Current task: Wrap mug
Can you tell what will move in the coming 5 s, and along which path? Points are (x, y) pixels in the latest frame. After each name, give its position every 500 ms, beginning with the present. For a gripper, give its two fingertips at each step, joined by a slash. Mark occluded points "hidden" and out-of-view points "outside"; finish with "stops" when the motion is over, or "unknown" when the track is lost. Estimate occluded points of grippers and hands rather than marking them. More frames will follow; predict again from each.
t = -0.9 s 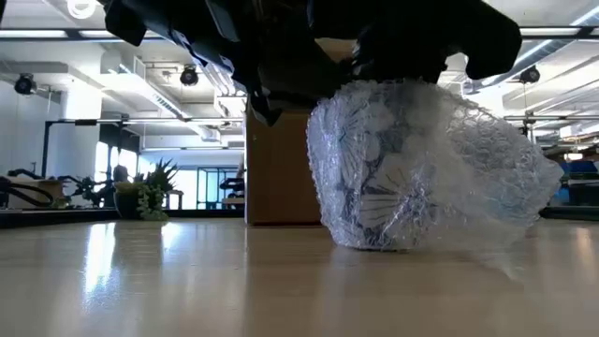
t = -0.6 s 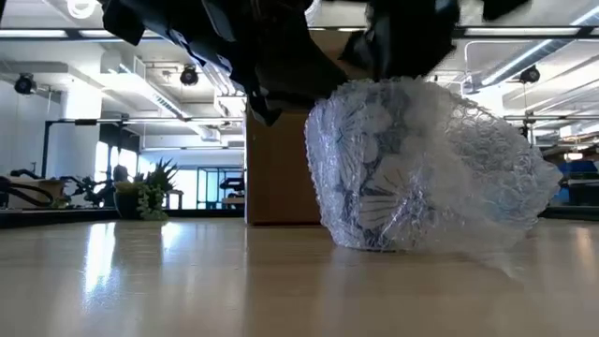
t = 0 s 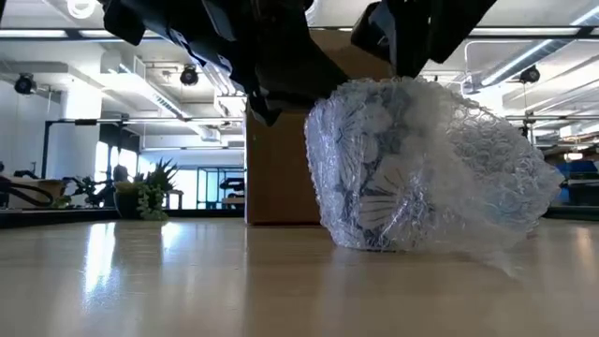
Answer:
bubble-wrapped mug: (425, 165) (425, 167) (420, 168) (419, 125) hidden hidden hidden hidden hidden hidden hidden
left gripper: (354, 88)/(270, 126) (354, 88)/(270, 126) (354, 89)/(270, 127) (319, 36)/(241, 80) (270, 36)/(202, 66) (262, 44)/(196, 68) (265, 49)/(198, 72) (262, 41)/(197, 66) (255, 23)/(194, 53) (228, 15)/(177, 47) (185, 78)/(138, 110)
right gripper: (408, 80)/(391, 67) (407, 121)/(357, 80) (398, 158)/(355, 103) (401, 119)/(348, 67) outside outside (342, 112)/(314, 103) outside outside (395, 1)/(426, 7) (427, 52)/(459, 81)

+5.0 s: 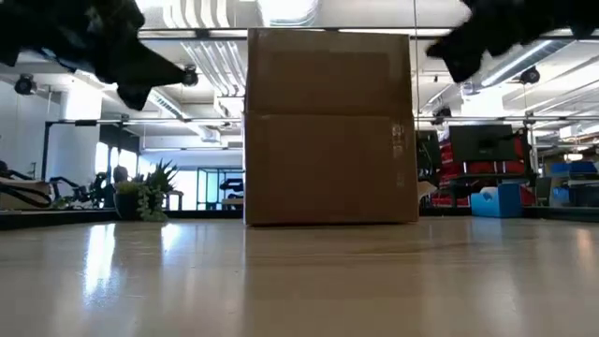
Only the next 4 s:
left gripper: (185, 78)/(138, 110) (168, 67)/(130, 110) (156, 81)/(118, 128) (151, 85)/(113, 135) (151, 87)/(112, 137) (153, 92)/(112, 140) (154, 100)/(112, 144) (155, 116)/(112, 153) (155, 133)/(112, 162)
right gripper: (427, 52)/(459, 81) (448, 100)/(484, 128) (469, 84)/(498, 130) (469, 87)/(506, 135) (463, 93)/(506, 135) (463, 93)/(504, 132) stops

